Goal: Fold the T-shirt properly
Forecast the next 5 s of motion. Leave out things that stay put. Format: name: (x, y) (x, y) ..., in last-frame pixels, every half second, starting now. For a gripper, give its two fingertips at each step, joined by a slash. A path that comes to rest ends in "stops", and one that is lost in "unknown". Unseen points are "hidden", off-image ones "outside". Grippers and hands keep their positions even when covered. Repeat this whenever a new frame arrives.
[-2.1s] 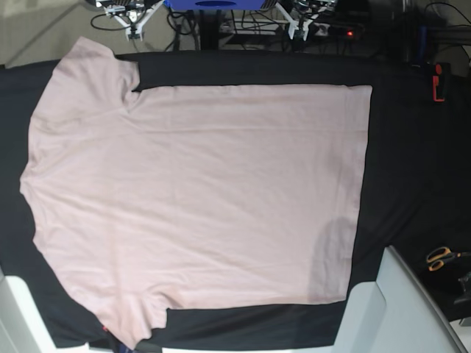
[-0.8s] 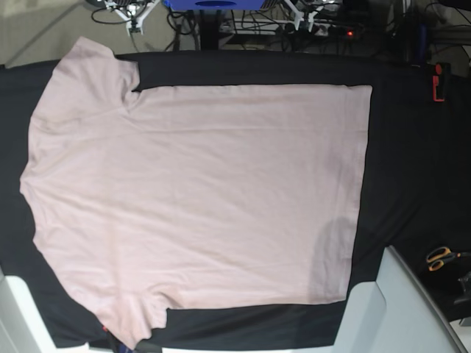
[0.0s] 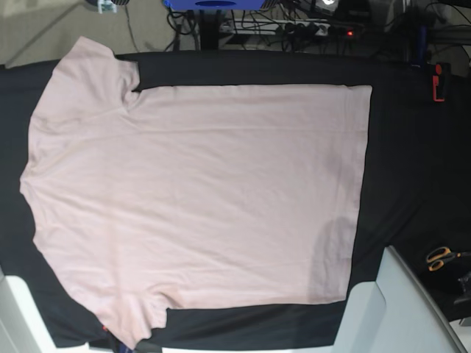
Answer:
pale pink T-shirt: (188, 193) (188, 193) (188, 193) (188, 193) (188, 193) (188, 193) (188, 193) (188, 193) (188, 193) (188, 198) (188, 203)
robot's left gripper: outside (371, 49)/(370, 49) (422, 111)/(421, 111) (427, 98)/(426, 98) (420, 92)/(419, 92) (409, 86)/(392, 88) (386, 82)/(369, 89) (379, 92)/(363, 99) (364, 96)/(350, 102) (352, 101)/(351, 101) (356, 129)/(355, 130)
robot's right gripper: outside (57, 39)/(56, 39) (61, 110)/(36, 109) (57, 86)/(40, 76) (71, 84)/(53, 76) (68, 75)/(68, 74) (68, 74)/(67, 74) (64, 74)/(64, 74) (65, 74)/(64, 74) (62, 82)/(61, 82) (53, 119)/(53, 119)

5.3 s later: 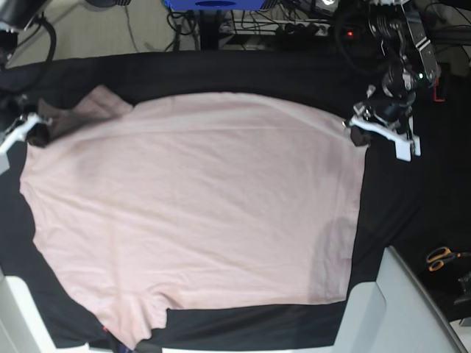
pale pink T-shirt: (188, 205) (188, 227) (190, 231) (191, 235) stops
robot's left gripper: (358, 144)/(357, 145) (354, 168)/(353, 169) (362, 195)/(361, 196) (343, 208)/(342, 208) (341, 210)/(340, 210) (337, 220)/(336, 220) (335, 216)/(334, 216) (335, 216)/(334, 216) (335, 216)/(334, 216) (337, 217)/(334, 218) (366, 231)/(328, 242)
robot's right gripper: (44, 146)/(43, 146) (42, 185)/(42, 185) (49, 198)/(49, 198) (52, 218)/(51, 218) (75, 231)/(74, 231) (88, 246)/(87, 246) (97, 244)/(97, 244) (96, 248)/(96, 248) (108, 258)/(108, 258) (112, 258)/(105, 258) (49, 269)/(29, 259)

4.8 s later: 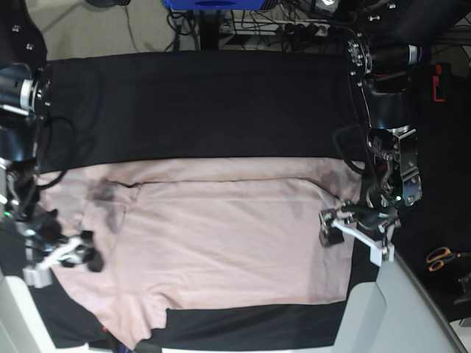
pale pink T-shirt: (191, 236) (191, 236) (191, 236) (191, 236) (191, 236) (191, 236) (191, 230) (190, 203) (189, 176) (188, 161) (187, 157)
robot's left gripper: (361, 235)/(325, 244) (368, 181)/(332, 189) (376, 146)/(341, 155) (366, 138)/(336, 155) (363, 162)/(337, 185) (348, 171)/(338, 180) (346, 160)/(346, 161) (353, 131)/(352, 131) (358, 103)/(358, 103) (358, 87)/(357, 87) (357, 83)/(357, 84)
robot's right gripper: (99, 273)/(75, 269) (18, 201)/(9, 181) (28, 194)/(25, 173) (49, 183)/(49, 183) (49, 182)/(49, 181) (49, 182)/(49, 181) (46, 176)/(45, 175) (36, 152)/(36, 152) (36, 117)/(36, 116) (31, 98)/(31, 97) (32, 96)/(31, 96)

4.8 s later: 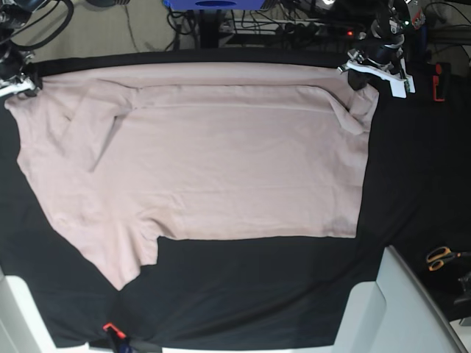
robot's left gripper: (358, 87)/(357, 87) (357, 84)/(357, 84) (420, 70)/(399, 89) (438, 150)/(408, 158) stops
robot's right gripper: (32, 96)/(31, 96) (32, 97)/(30, 95) (13, 104)/outside (28, 215)/(8, 206) (52, 207)/(32, 198) (42, 201)/(36, 200) (38, 204)/(38, 204) (38, 200)/(37, 200) (42, 180)/(41, 180) (48, 188)/(28, 186) (74, 218)/(54, 213)

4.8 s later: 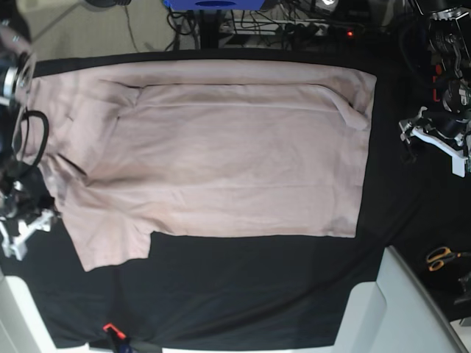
robot's left gripper: (436, 153)/(405, 161) (437, 152)/(407, 160) (441, 157)/(410, 164) (404, 211)/(375, 220) (363, 217)/(334, 226) (359, 212)/(343, 217) (368, 202)/(347, 208) (357, 199)/(356, 200) (357, 176)/(356, 176) (359, 172)/(358, 173) (389, 200)/(360, 211)
robot's right gripper: (54, 223)/(34, 218) (72, 219)/(53, 214) (68, 226)/(67, 226) (66, 231)/(65, 231) (65, 227)/(65, 227) (66, 225)/(65, 225) (66, 225)/(66, 225) (66, 225)/(65, 225) (66, 224)/(66, 224) stops

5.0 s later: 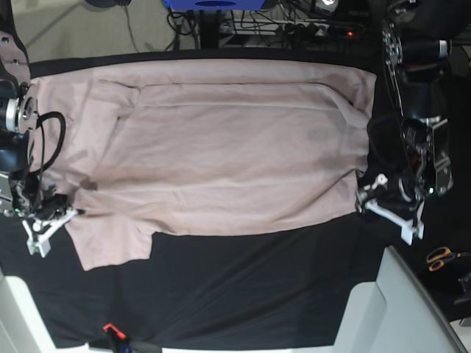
pale pink T-shirt: (188, 153) (188, 153) (188, 153) (190, 154) (192, 158) (193, 161) (192, 161) (191, 156) (191, 148) (192, 140) (195, 141)
robot's left gripper: (389, 200)/(360, 211) (374, 203)/(346, 214) (352, 210)/(339, 215) (349, 217)/(348, 218) (360, 245)/(359, 246) (362, 255)/(361, 255) (361, 244)/(359, 244) (355, 219)/(354, 220) (357, 201)/(356, 201) (356, 182)/(355, 182) (377, 207)/(375, 207)
robot's right gripper: (67, 222)/(67, 222) (67, 222)/(67, 221) (68, 222)/(67, 221) (65, 231)/(64, 231) (61, 251)/(61, 251) (59, 264)/(58, 264) (61, 244)/(60, 244) (57, 225)/(56, 225) (53, 210)/(52, 210) (41, 194)/(40, 194) (49, 206)/(49, 206)

